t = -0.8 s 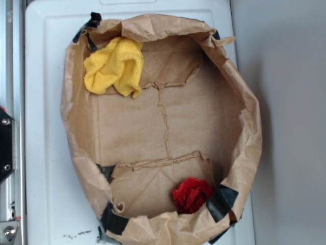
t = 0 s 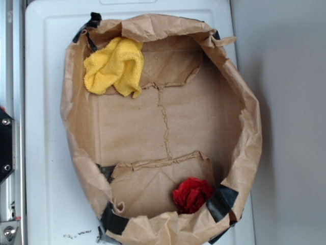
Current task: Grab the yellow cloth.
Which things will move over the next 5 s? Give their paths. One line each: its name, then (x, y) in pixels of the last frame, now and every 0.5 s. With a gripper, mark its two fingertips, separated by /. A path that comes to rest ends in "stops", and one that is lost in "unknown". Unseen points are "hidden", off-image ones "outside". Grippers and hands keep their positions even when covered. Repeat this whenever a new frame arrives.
black robot gripper: outside outside outside outside (10, 97)/(53, 100) (37, 92)/(82, 96) (55, 89)/(101, 93) (73, 86)/(117, 90) (133, 74)/(174, 78) (145, 80)/(183, 84) (138, 84)/(175, 89)

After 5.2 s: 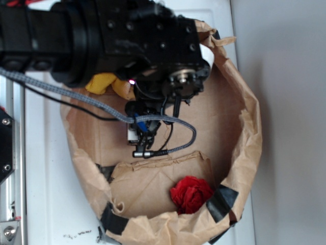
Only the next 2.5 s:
yellow cloth: (114, 66) hidden (116, 65) (120, 66) (122, 65) hidden
black robot gripper: (137, 85)/(173, 89) (97, 78)/(134, 84) (109, 70)/(140, 76) (121, 69)/(132, 72) (117, 71)/(127, 74) (112, 84)/(123, 87)

